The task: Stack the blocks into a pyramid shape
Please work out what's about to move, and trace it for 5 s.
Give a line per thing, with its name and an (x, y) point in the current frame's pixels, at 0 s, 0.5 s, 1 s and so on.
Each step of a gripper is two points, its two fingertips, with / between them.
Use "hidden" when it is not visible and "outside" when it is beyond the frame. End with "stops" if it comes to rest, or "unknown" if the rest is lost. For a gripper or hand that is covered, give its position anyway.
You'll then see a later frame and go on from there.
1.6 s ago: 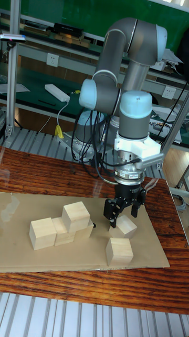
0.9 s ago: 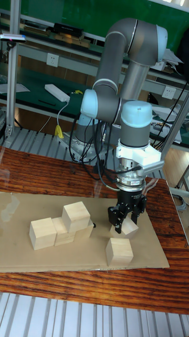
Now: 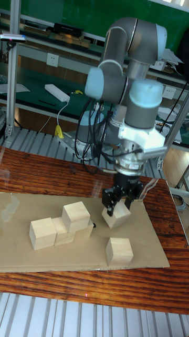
light wooden cube: (116, 214) (111, 208) (107, 203) (102, 198) (91, 193) (80, 187) (69, 189) (57, 197) (54, 203) (54, 208) (55, 209)
black two-finger gripper: (110, 215)/(127, 209) (104, 209)/(123, 204) (99, 203)/(118, 199) (94, 197)/(114, 195) (83, 191)/(103, 189) (73, 185)/(93, 183) (62, 187)/(82, 184) (50, 195)/(71, 191) (45, 202)/(68, 198) (44, 207)/(67, 203) (46, 209)/(69, 205)

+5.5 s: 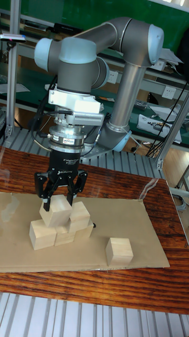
light wooden cube: (56, 211) (57, 212) (58, 212) (59, 213) (58, 213) (57, 214) (56, 215) stops
black two-finger gripper: (47, 211)/(70, 206) (48, 212)/(71, 207) (49, 213)/(72, 208) (49, 214)/(72, 208) (48, 214)/(71, 209) (47, 215)/(70, 210) (46, 216)/(69, 211) (45, 216)/(69, 211) (45, 215)/(69, 210) (45, 215)/(69, 210) (44, 214)/(70, 208)

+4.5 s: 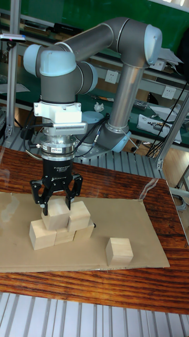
light wooden cube: (56, 214) (56, 216) (56, 217) stops
black two-finger gripper: (45, 215)/(69, 210) (44, 214)/(70, 208) (44, 214)/(71, 207) (43, 213)/(73, 206) (46, 210)/(74, 203) (55, 211)/(83, 206) (69, 213)/(99, 211) (80, 220)/(107, 220) (88, 228)/(113, 229) (88, 229)/(114, 231) (101, 243)/(128, 245)

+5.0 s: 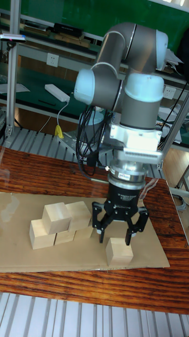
light wooden cube: (120, 252) (120, 252) (120, 252) (120, 252) (120, 252) (120, 252) (120, 250) (119, 247) (116, 240) (107, 228) (99, 216)
black two-finger gripper: (101, 243)/(128, 245) (104, 246)/(134, 246) (106, 249)/(138, 247) (105, 249)/(134, 247) (108, 251)/(136, 249) (109, 255)/(135, 254) (109, 256)/(133, 255) (108, 251)/(133, 251) (105, 244)/(129, 243) (96, 232)/(121, 230) (88, 220)/(113, 217)

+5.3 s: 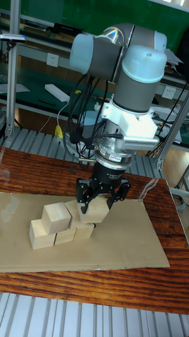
light wooden cube: (94, 209) (86, 207) (79, 203) (74, 200) (73, 200) (72, 200) (71, 201) (71, 203) stops
black two-finger gripper: (84, 213)/(109, 209) (77, 211)/(102, 206) (71, 208)/(95, 203) (65, 206)/(89, 200) (64, 206)/(88, 200) (63, 206)/(87, 199) (62, 206)/(86, 199) (61, 206)/(88, 200) (62, 206)/(89, 200) (65, 203)/(88, 199) (68, 201)/(86, 198)

